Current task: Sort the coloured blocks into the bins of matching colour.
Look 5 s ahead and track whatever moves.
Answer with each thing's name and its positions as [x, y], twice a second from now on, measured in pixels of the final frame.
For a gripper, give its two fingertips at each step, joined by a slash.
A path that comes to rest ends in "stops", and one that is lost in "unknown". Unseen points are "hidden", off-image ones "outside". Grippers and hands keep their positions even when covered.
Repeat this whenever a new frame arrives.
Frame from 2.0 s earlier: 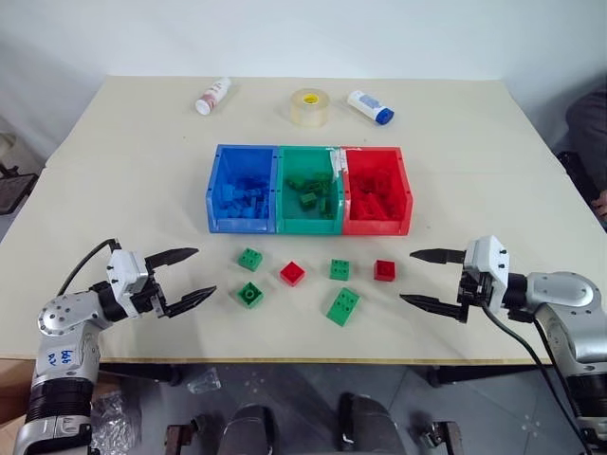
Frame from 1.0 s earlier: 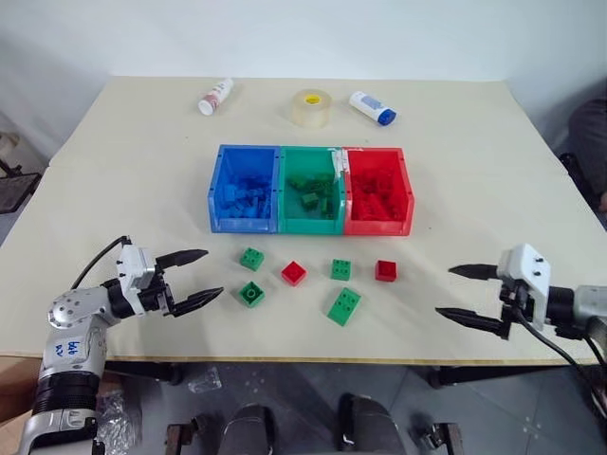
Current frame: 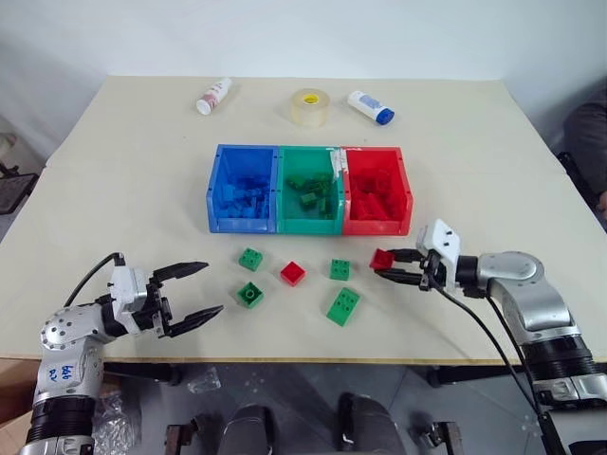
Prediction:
red square block: [381, 260] [377, 197] [370, 189] [369, 188] [369, 188] [369, 188] [369, 188] hidden hidden [369, 188] [369, 188]
long green block: [343, 306] [343, 306] [343, 306] [343, 306] [343, 306] [338, 306] [336, 304] [303, 220] [302, 206] [308, 210] [308, 210]
left gripper: [209, 264]/[224, 306] [217, 264]/[226, 311] [227, 260]/[233, 306] [230, 263]/[235, 307] [231, 279]/[234, 327] [228, 287]/[232, 337] [226, 282]/[232, 332] [228, 271]/[235, 319] stops
right gripper: [384, 252]/[374, 271] [387, 189]/[368, 213] [392, 206]/[375, 241] [409, 286]/[405, 331] [348, 286]/[347, 328] [327, 283]/[330, 326] [326, 285]/[328, 322] [301, 202]/[290, 235] [298, 176]/[281, 213] [334, 235]/[327, 277] [411, 283]/[401, 321]

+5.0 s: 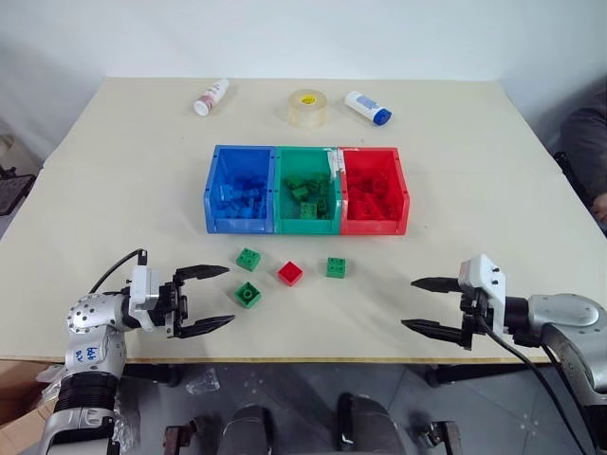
green square block: [335, 267] [335, 267] [336, 267] [331, 247] [296, 203] stops
red square block: [291, 274] [291, 274] [291, 274] [291, 274] [291, 274] [291, 274] [291, 274] [291, 274] [300, 264] [314, 246] [343, 214]
left gripper: [230, 269]/[235, 317] [232, 267]/[238, 315] [231, 272]/[237, 319] [230, 274]/[236, 321] [232, 267]/[238, 315] [231, 270]/[237, 318] [229, 267]/[235, 314] [220, 266]/[227, 312] [209, 267]/[216, 313] stops
right gripper: [411, 283]/[401, 321] [358, 267]/[346, 302] [333, 256]/[324, 282] [321, 237]/[313, 255] [307, 167]/[286, 195] [332, 227]/[323, 269] [387, 263]/[380, 304] [319, 255]/[311, 294] [300, 243]/[291, 277] [312, 232]/[302, 256] [341, 203]/[330, 224]

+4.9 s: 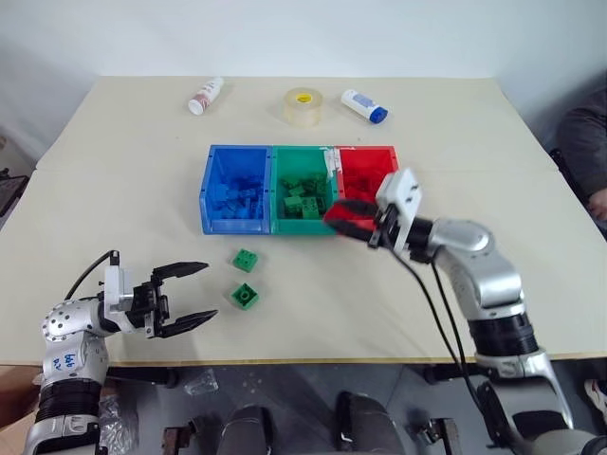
red square block: [338, 215] [365, 208] [386, 202] [386, 202] [386, 202] [392, 203] stops
green square block: [249, 295] [249, 295] [249, 295] [249, 295] [249, 295] [252, 294] [255, 292] [253, 246] [269, 200] [299, 189] [311, 195]
left gripper: [209, 264]/[218, 310] [213, 263]/[223, 308] [211, 260]/[225, 302] [165, 296]/[201, 323] [180, 290]/[217, 319] [237, 273]/[265, 304] [258, 277]/[273, 296] [256, 235]/[270, 252] [273, 189]/[288, 205] [303, 160]/[322, 183] [277, 175]/[297, 209]
right gripper: [336, 203]/[325, 222] [363, 204]/[348, 235] [386, 229]/[377, 271] [383, 255]/[387, 298] [374, 248]/[378, 291] [374, 251]/[378, 295] [378, 257]/[381, 302] [384, 254]/[383, 298] [386, 240]/[379, 283] [389, 235]/[379, 278] [391, 233]/[380, 276]

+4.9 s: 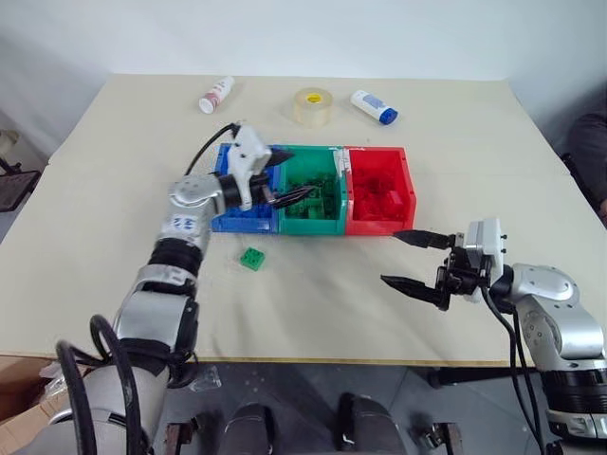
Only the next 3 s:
green square block: [250, 259] [250, 259] [250, 259] [250, 259] [264, 256] [312, 181] [314, 188]
left gripper: [295, 155]/[316, 188] [206, 258]/[224, 296] [202, 252]/[223, 290] [253, 242]/[268, 270] [273, 243]/[281, 264] [319, 168]/[331, 190] [305, 156]/[323, 193]
right gripper: [393, 233]/[380, 276] [383, 234]/[380, 277] [384, 230]/[382, 273] [379, 238]/[377, 281] [394, 236]/[387, 280] [406, 223]/[393, 265] [403, 218]/[391, 261]

